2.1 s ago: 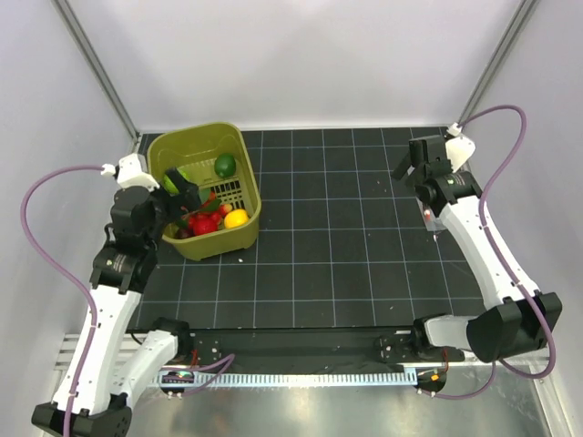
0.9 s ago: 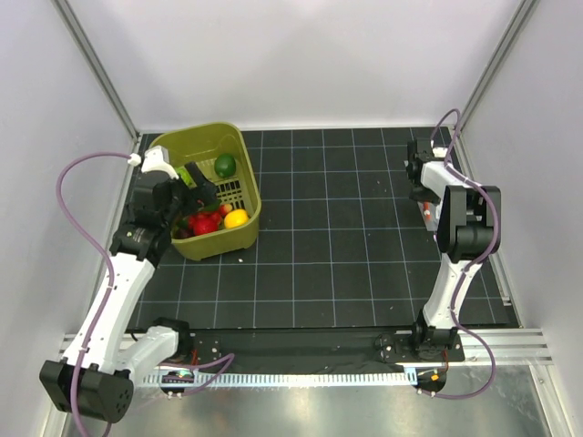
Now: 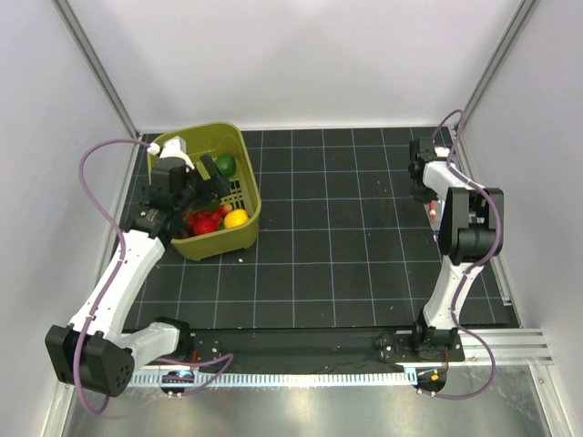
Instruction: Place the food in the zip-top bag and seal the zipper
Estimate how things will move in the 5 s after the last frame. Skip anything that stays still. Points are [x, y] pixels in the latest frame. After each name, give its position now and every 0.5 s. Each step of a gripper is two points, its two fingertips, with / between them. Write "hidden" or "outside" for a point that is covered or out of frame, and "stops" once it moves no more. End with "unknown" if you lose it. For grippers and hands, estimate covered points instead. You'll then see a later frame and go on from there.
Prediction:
clear zip-top bag with orange zipper: [448, 194] [448, 194] [448, 194] [431, 190] [402, 182] [333, 198] [317, 204] [316, 204] stops
robot's left gripper: [201, 193]/[228, 181] [205, 193]/[234, 184] [202, 192]/[232, 184] [202, 191]/[234, 186] [213, 159]/[246, 159] [254, 154]/[279, 146] [275, 165]/[294, 147] [301, 175]/[302, 174] [301, 176]/[301, 176] stops
robot's right gripper: [427, 202]/[427, 202] [425, 188]/[448, 199] [417, 193]/[439, 205] [428, 195]/[428, 195] [382, 182]/[382, 182] [322, 198]/[322, 198] [319, 202]/[319, 202] [317, 204]/[318, 204] [315, 213]/[330, 212] [316, 224]/[331, 220] [316, 236]/[329, 229]

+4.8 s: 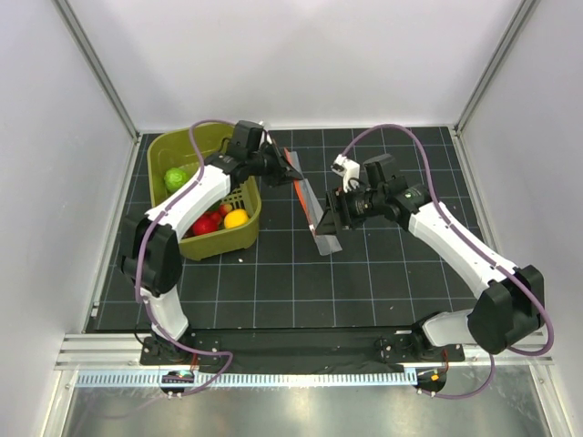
clear zip-top bag with orange zipper: [312, 203] [310, 206] [310, 206] [311, 211] [321, 191] [318, 180] [310, 180] [306, 182] [303, 187] [312, 201] [321, 211]
robot's left gripper: [301, 178]/[301, 178] [298, 180]/[298, 180] [297, 181]/[297, 180] [290, 181]/[312, 171] [297, 189]/[315, 169] [312, 197]/[323, 178] [320, 199]/[325, 191] [317, 198]/[320, 194] [319, 197]/[319, 196] [312, 195]/[313, 195] [284, 185]/[284, 185]
robot's right gripper: [317, 231]/[330, 224] [313, 243]/[325, 234] [315, 237]/[315, 237] [322, 237]/[322, 237] [335, 211]/[335, 211] [328, 200]/[328, 200] [324, 202]/[324, 202] [323, 203]/[323, 203] [323, 206]/[323, 206] [332, 212]/[332, 212] [346, 220]/[346, 220]

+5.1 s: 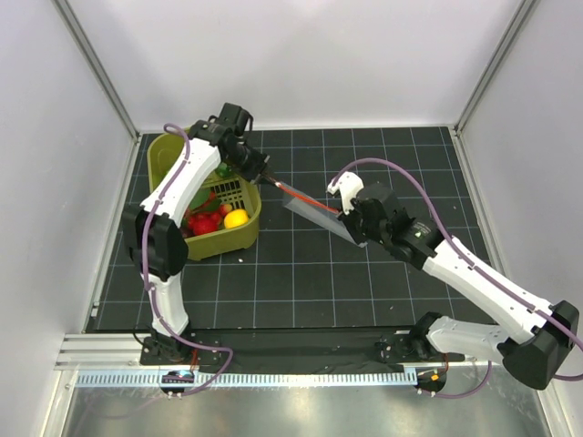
clear zip-top bag with orange zipper: [322, 213] [316, 221] [313, 223] [314, 225] [314, 225] [315, 226] [315, 225] [314, 219] [310, 208] stops
robot's right gripper: [348, 222]/[348, 222] [341, 241]/[355, 228] [304, 212]/[310, 205] [287, 209]/[291, 206] [291, 216]/[295, 213] [290, 220]/[300, 213] [288, 224]/[300, 215] [295, 219]/[297, 218] [307, 211]/[308, 210] [312, 206]/[319, 202] [312, 196]/[320, 191]

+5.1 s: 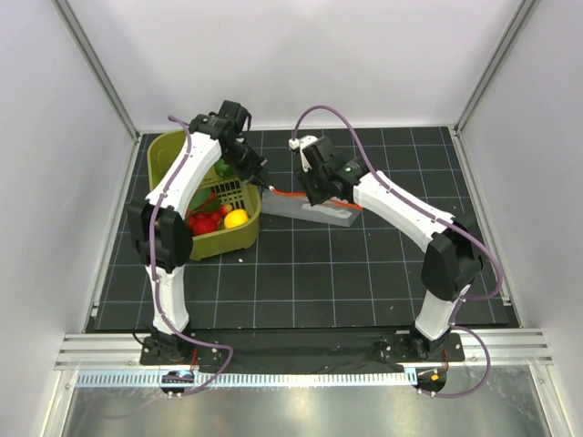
clear zip-top bag with orange zipper: [310, 206] [312, 214] [308, 203] [308, 193] [309, 189] [307, 189] [306, 189] [305, 192] [304, 195] [311, 193] [325, 194]
robot's left gripper: [270, 186]/[271, 185] [274, 182]/[274, 182] [260, 177]/[282, 158] [249, 154]/[270, 134] [237, 157]/[254, 139] [279, 160]/[297, 150] [288, 172]/[305, 163] [299, 173]/[300, 173] [293, 181]/[293, 181] [278, 185]/[278, 185] [282, 187]/[294, 186]
robot's right gripper: [310, 198]/[320, 193] [307, 211]/[310, 209] [306, 196]/[306, 196] [306, 177]/[306, 177] [305, 179]/[305, 179] [304, 179]/[304, 179] [303, 176]/[303, 176] [308, 176]/[308, 176] [313, 181]/[313, 181] [348, 170]/[348, 170] [354, 168]/[354, 168]

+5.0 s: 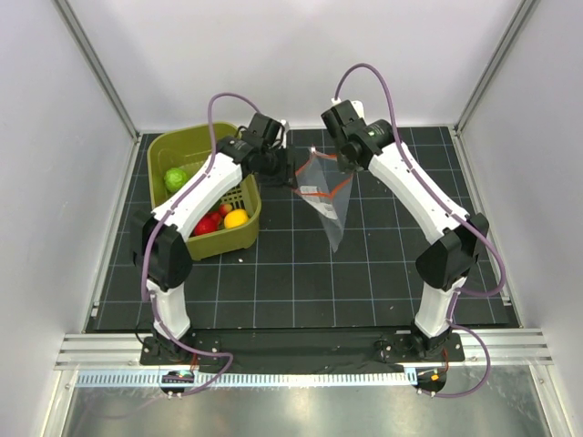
clear zip-top bag with orange zipper: [326, 194] [340, 192] [368, 193] [354, 200] stops
dark green avocado: hidden hidden [225, 166] [225, 166] [225, 166] [225, 166] [225, 165] [225, 163] [225, 162] [225, 162] [235, 159]
robot's left gripper: [283, 186]/[296, 185] [288, 187]/[307, 184] [321, 184]/[337, 178] [267, 188]/[290, 181] [201, 173]/[228, 158] [208, 176]/[234, 167] [217, 175]/[235, 169] [212, 171]/[237, 164] [213, 164]/[238, 161] [215, 156]/[236, 155] [216, 160]/[234, 159]
robot's right gripper: [354, 167]/[354, 167] [366, 164]/[366, 164] [369, 167]/[369, 167] [351, 182]/[351, 182] [345, 183]/[345, 183] stops

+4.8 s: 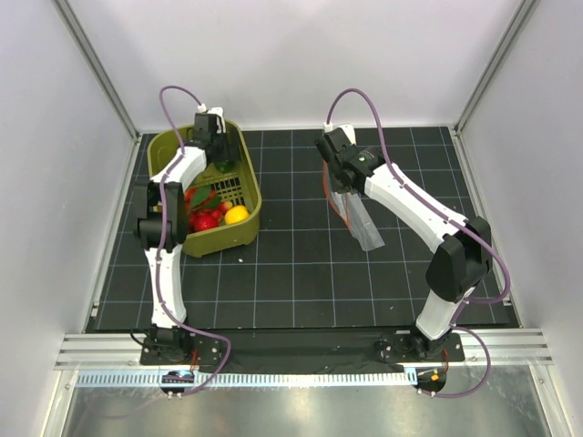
clear zip-top bag with orange zipper: [352, 203] [349, 200] [346, 197] [343, 195] [348, 196] [353, 197] [345, 198] [342, 198] [341, 197] [341, 191] [343, 180]
dark green avocado: [225, 161] [251, 156] [276, 150] [302, 147] [314, 166] [326, 185] [323, 184] [323, 183] [330, 190] [338, 192] [343, 193]
robot's left gripper: [214, 158]/[236, 156] [216, 163]/[234, 161] [232, 128]/[254, 127] [296, 145]/[312, 141] [320, 159]/[332, 150] [322, 185]/[338, 179] [317, 183]/[336, 180] [316, 186]/[334, 182] [314, 185]/[339, 177] [314, 186]/[332, 180] [320, 161]/[320, 161]
robot's right gripper: [345, 186]/[345, 186] [347, 182]/[347, 182] [343, 181]/[343, 181] [339, 178]/[339, 178] [343, 177]/[343, 177] [344, 175]/[344, 175] [341, 174]/[341, 174] [342, 175]/[342, 175] [344, 174]/[344, 174] [342, 173]/[342, 173] [356, 169]/[356, 169]

